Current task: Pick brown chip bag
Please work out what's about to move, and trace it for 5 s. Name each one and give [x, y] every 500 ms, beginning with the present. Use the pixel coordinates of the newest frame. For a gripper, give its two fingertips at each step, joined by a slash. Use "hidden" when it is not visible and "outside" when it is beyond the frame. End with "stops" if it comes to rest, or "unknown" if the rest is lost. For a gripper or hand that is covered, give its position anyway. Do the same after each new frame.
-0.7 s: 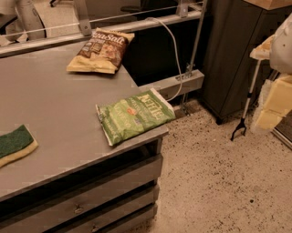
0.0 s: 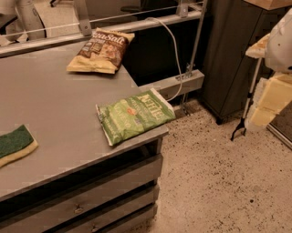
robot gripper: [250, 127]/[247, 53] [210, 106]/[211, 43] [183, 90]/[188, 34] [162, 77]/[170, 26] [142, 69]/[154, 23] [122, 64]/[140, 22] [111, 64]/[131, 27] [104, 66]/[124, 36] [97, 69]/[118, 44] [97, 68]/[109, 53] [97, 63]/[103, 53]

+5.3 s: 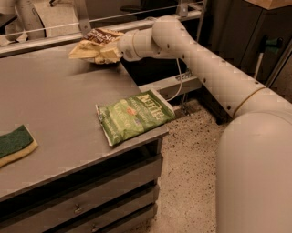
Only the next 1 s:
brown chip bag: [97, 46] [90, 39] [83, 33]
robot gripper: [96, 59]/[99, 51] [92, 36]/[95, 29] [89, 14]/[91, 7]

